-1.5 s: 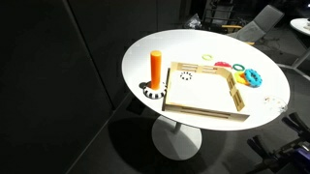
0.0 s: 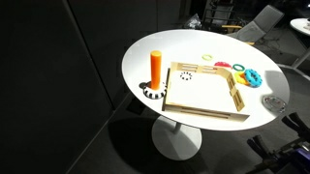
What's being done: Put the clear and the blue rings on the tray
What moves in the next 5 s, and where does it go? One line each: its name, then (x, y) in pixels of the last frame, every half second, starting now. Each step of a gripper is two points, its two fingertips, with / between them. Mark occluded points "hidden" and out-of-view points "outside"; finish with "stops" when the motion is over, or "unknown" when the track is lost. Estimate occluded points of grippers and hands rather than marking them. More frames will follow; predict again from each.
clear ring with beads: (275, 104) (275, 104) (275, 104) (275, 104) (275, 104) (275, 104) (279, 108) (284, 113) (286, 115) (280, 114) hidden
gripper: outside outside outside outside/(301, 81) (297, 87)/(286, 97) (294, 98)/(282, 108) (292, 99)/(280, 110) (286, 98)/(274, 108) (285, 97)/(273, 107) (285, 96)/(273, 105) (286, 94)/(273, 104)

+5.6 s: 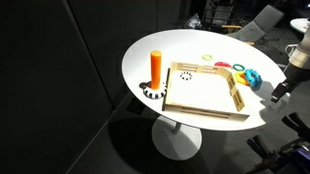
blue dotted ring: (253, 77) (253, 77) (253, 77) (252, 77) (251, 77) (251, 76) (251, 76) (255, 77) (255, 76) (251, 64) (236, 66)
gripper: (287, 93)/(274, 101) (281, 80)/(267, 87) (278, 75)/(263, 81) (278, 73)/(263, 79) (272, 69)/(257, 74) (266, 71)/(251, 75) (268, 74)/(252, 77) (266, 80)/(255, 81) (261, 79)/(256, 80) (256, 67)/(251, 68) (241, 69)/(236, 70)

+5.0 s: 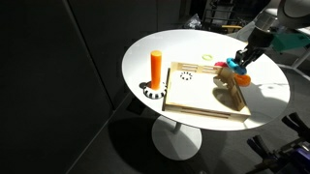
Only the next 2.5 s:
blue dotted ring: (236, 66) (231, 85) (232, 91) stops
wooden tray: (204, 92) (206, 92) (209, 92) stops
gripper: (241, 69)/(236, 70) (237, 84)/(232, 86) (243, 84)/(231, 91) (248, 82)/(235, 90) (254, 67)/(240, 74) (263, 47)/(248, 53)

